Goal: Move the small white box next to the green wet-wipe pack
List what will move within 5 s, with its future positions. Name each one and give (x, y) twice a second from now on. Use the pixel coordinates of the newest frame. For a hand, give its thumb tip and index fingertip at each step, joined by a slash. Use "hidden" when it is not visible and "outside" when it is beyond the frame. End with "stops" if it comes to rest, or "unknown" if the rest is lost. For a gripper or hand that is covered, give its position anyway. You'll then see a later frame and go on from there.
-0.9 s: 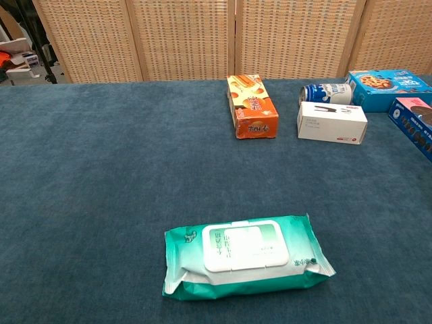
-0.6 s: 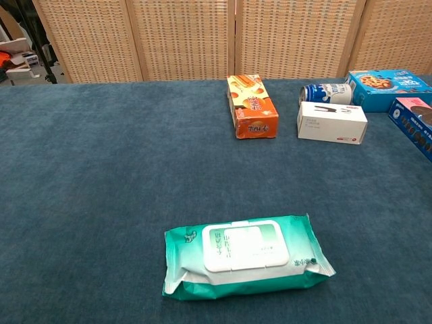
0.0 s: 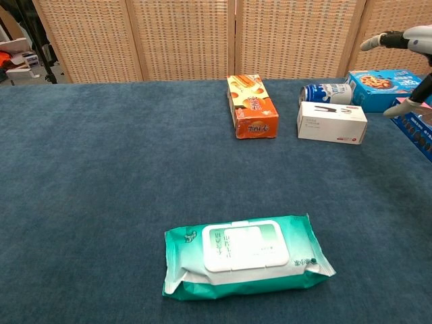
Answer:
small white box: (332, 122) (332, 123) (332, 125) (331, 116) (385, 151) (397, 215) (384, 190) (384, 193) (384, 193) (381, 190) (386, 197)
five-fingered robot hand: (385, 114)/(361, 48) (354, 129)/(339, 82) (336, 132)/(332, 108) (336, 124)/(329, 99) (402, 159)/(377, 131) (421, 214)/(385, 196) (403, 184)/(347, 138) (402, 187)/(345, 123) (393, 206)/(352, 155) (385, 195)/(362, 166) (392, 193)/(359, 172)

